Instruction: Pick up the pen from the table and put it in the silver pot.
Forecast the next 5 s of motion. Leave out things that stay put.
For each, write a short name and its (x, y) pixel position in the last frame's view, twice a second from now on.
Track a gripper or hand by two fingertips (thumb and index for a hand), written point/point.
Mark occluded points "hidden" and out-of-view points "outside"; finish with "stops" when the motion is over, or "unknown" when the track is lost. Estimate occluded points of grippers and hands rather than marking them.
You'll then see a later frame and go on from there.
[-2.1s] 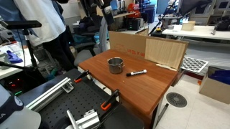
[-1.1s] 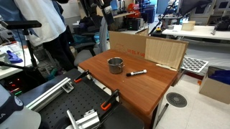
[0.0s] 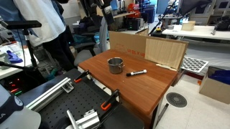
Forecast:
human hand on the left: outside outside outside outside outside outside outside outside outside (28, 45)/(27, 47) (35, 44)/(33, 46)
gripper: (111, 23)/(100, 27) (116, 23)/(104, 26) (126, 36)/(114, 30) (133, 48)/(123, 39) (144, 58)/(134, 48) (143, 67)/(135, 57) (138, 72)/(133, 62) (139, 77)/(135, 68) (142, 77)/(139, 68) (143, 77)/(141, 71) (144, 76)/(143, 74)

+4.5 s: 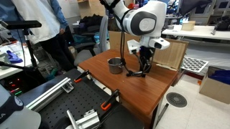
white marker pen with black cap: (137, 73) (137, 73) (137, 73) (137, 73) (137, 73) (137, 73) (137, 73) (137, 74) (138, 75) (139, 74) (142, 67)
human hand on the left: (28, 45)/(27, 47) (35, 44)/(33, 46) (42, 36)/(41, 38) (46, 29)/(44, 31) outside outside (36, 28)/(33, 30) outside outside (22, 33)/(20, 36) (22, 33)/(20, 36)
human hand on the right: (61, 32)/(61, 34) (62, 31)/(63, 33) (66, 28)/(67, 31) (66, 22)/(68, 24) (67, 21)/(68, 23) (66, 23)/(68, 25) (64, 24)/(66, 28) outside (56, 25)/(57, 28) (56, 28)/(57, 30) (55, 29)/(57, 31)
gripper: (143, 77)/(141, 72) (144, 76)/(143, 74) (146, 71)/(145, 69) (144, 63)/(142, 61) (143, 68)/(138, 61) (142, 72)/(137, 63) (144, 79)/(139, 70) (147, 78)/(144, 72) (147, 77)/(146, 75) (148, 75)/(147, 73) (150, 62)/(148, 60)

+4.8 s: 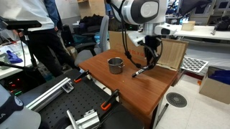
white marker pen with black cap: (142, 71) (143, 60) (132, 57) (124, 54) (117, 54) (115, 55) (116, 60) (114, 61) (114, 62) (117, 62) (117, 62)
gripper: (151, 68)/(149, 66) (143, 56)/(141, 54) (132, 52)/(130, 50) (125, 47)/(123, 45) (117, 46)/(115, 45) (115, 48)/(113, 46) (116, 53)/(114, 52) (121, 56)/(116, 54) (124, 55)/(117, 50) (124, 55)/(117, 50) (124, 48)/(115, 44)

